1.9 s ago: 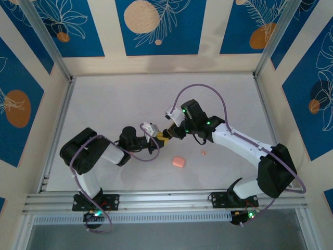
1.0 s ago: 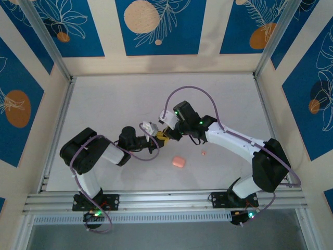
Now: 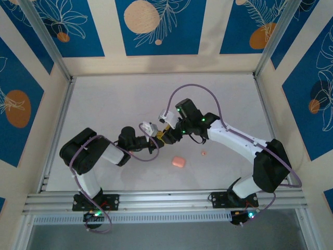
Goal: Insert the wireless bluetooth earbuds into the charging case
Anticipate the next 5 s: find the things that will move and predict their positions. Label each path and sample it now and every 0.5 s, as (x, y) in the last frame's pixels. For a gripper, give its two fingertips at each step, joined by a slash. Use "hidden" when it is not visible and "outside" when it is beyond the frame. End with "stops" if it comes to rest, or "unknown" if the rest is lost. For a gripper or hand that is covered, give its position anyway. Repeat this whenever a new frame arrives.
black charging case: (166, 134) (166, 134) (166, 135) (166, 136) (165, 138) (164, 139) (163, 141) (162, 142) (162, 142) (164, 141) (166, 140)
robot's left gripper: (168, 136)/(169, 138) (167, 136)/(168, 138) (165, 138)/(166, 140) (165, 138)/(166, 141) (164, 141)/(165, 144) (162, 143)/(163, 146) (161, 143)/(162, 145) (161, 144)/(162, 147) (161, 144)/(162, 146) (161, 144)/(162, 147) (165, 144)/(166, 147)
robot's right gripper: (162, 138)/(167, 130) (166, 130)/(170, 125) (173, 128)/(175, 127) (168, 134)/(170, 134) (189, 134)/(193, 136) (201, 140)/(206, 141) (202, 139)/(207, 140) (202, 139)/(206, 140) (201, 140)/(205, 141) (201, 140)/(204, 140) (189, 132)/(192, 131)

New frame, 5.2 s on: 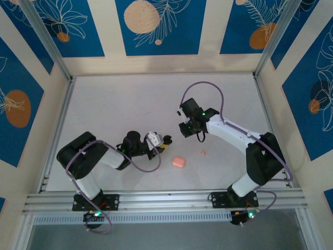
black charging case: (167, 140) (168, 137) (169, 134) stops
robot's left gripper: (166, 143)/(167, 145) (168, 139)/(169, 141) (169, 136)/(170, 138) (169, 136)/(170, 138) (169, 136)/(170, 138) (169, 134)/(170, 136) (169, 133)/(170, 135) (168, 134)/(170, 136) stops
robot's right gripper: (185, 131)/(187, 129) (176, 129)/(178, 127) (172, 130)/(174, 127) (171, 130)/(173, 128) (170, 132)/(172, 130) (170, 133)/(173, 130) (170, 129)/(176, 126) (174, 127)/(178, 126) (167, 134)/(171, 133) (166, 132)/(171, 131) (165, 132)/(170, 131)

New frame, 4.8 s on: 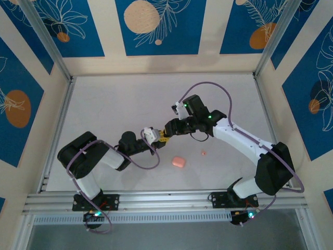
robot's right gripper: (165, 131)/(170, 130) (165, 132)/(169, 132) (166, 134)/(170, 133) (167, 133)/(170, 133) (170, 131)/(172, 131) (170, 129)/(171, 129) (170, 130)/(171, 131) (170, 130)/(172, 131) (171, 130)/(173, 131) (171, 127)/(173, 128) (171, 126)/(172, 127)

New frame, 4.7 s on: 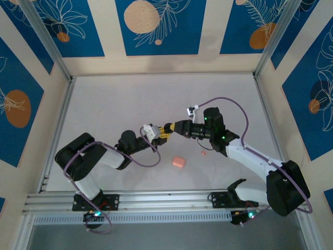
robot's right gripper: (171, 127)/(173, 127) (171, 126)/(172, 127) (171, 128)/(173, 129) (171, 127)/(175, 129) (175, 127)/(180, 128) (173, 127)/(177, 126) (167, 129)/(170, 128) (168, 130)/(170, 129) (170, 129)/(172, 128) (180, 123)/(184, 122) (173, 125)/(176, 124)

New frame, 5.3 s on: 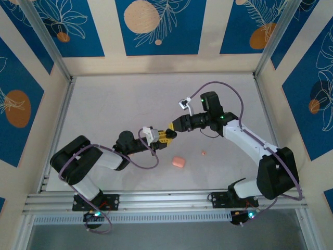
robot's right gripper: (169, 126)/(172, 125) (169, 128)/(171, 127) (173, 126)/(175, 124) (178, 125)/(181, 120) (181, 133)/(183, 118) (181, 140)/(180, 124) (176, 142)/(173, 127) (173, 142)/(169, 130) (177, 145)/(174, 134) (177, 136)/(176, 127) (172, 140)/(170, 132)

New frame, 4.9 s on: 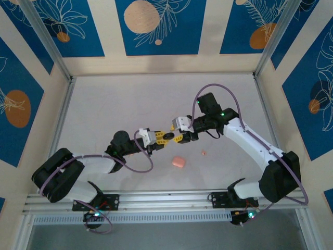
black charging case: (169, 136) (168, 136) (170, 136) (173, 135) (182, 128) (193, 123) (200, 124) (202, 125) (204, 126) stops
robot's left gripper: (168, 136)/(169, 139) (168, 136)/(168, 139) (167, 136)/(169, 140) (165, 131)/(169, 144) (160, 129)/(166, 141) (156, 127)/(164, 138) (154, 129)/(162, 139) (156, 129)/(163, 139) (158, 129)/(166, 138) (166, 133)/(176, 140) (174, 151)/(185, 157)
robot's right gripper: (173, 140)/(171, 131) (172, 140)/(170, 133) (172, 138)/(171, 135) (175, 138)/(174, 135) (185, 127)/(186, 125) (195, 123)/(196, 123) (204, 125)/(205, 125) (205, 126)/(208, 125) (205, 121)/(210, 120) (202, 116)/(209, 116) (205, 122)/(213, 122)

